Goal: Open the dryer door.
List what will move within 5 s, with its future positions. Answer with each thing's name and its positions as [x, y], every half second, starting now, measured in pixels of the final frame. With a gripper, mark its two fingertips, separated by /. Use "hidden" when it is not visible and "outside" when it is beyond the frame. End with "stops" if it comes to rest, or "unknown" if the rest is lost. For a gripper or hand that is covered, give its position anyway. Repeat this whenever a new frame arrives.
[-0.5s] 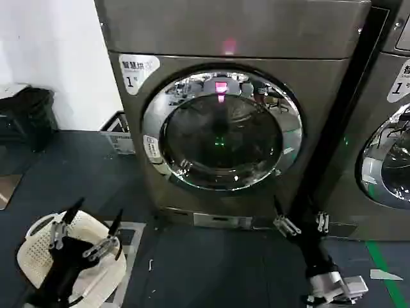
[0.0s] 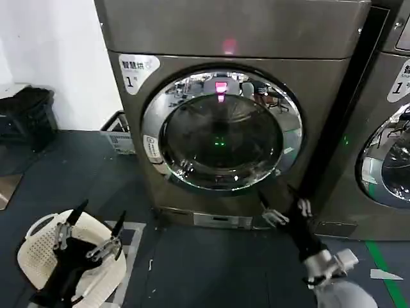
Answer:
round chrome-rimmed dryer door: [222, 132] [222, 132] [222, 132] [222, 132] [222, 132] [221, 137] [220, 151] [223, 167] [226, 171] [226, 175] [246, 191]
left gripper: [87, 200]/[125, 210] [86, 202]/[124, 212] [85, 204]/[122, 214] [85, 206]/[123, 216] [86, 206]/[123, 216] [85, 202]/[121, 212] [73, 183]/[105, 195] [79, 164]/[106, 178] [110, 153]/[131, 171] [158, 170]/[174, 201] [191, 187]/[204, 216]
right gripper: [259, 191]/[288, 185] [222, 181]/[248, 171] [185, 170]/[209, 157] [158, 164]/[178, 149] [147, 166]/[166, 149] [144, 179]/[163, 156] [154, 215]/[171, 185] [178, 255]/[188, 210] [211, 271]/[215, 224] [253, 254]/[259, 217] [365, 221]/[357, 197]

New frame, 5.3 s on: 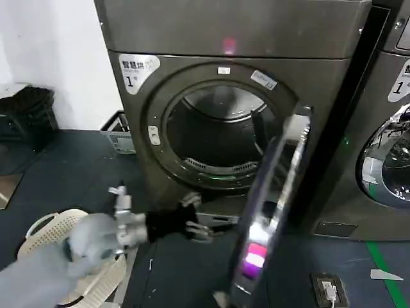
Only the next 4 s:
round chrome-rimmed dryer door: [272, 204] [330, 207] [365, 200] [374, 181] [379, 175] [380, 177] stops
left gripper: [221, 195]/[236, 225] [281, 198]/[292, 230] [318, 177]/[333, 210] [308, 160]/[328, 187] [253, 168]/[270, 197] [169, 194]/[176, 229] [94, 212]/[89, 245] [59, 217]/[46, 246] [52, 218]/[36, 247]

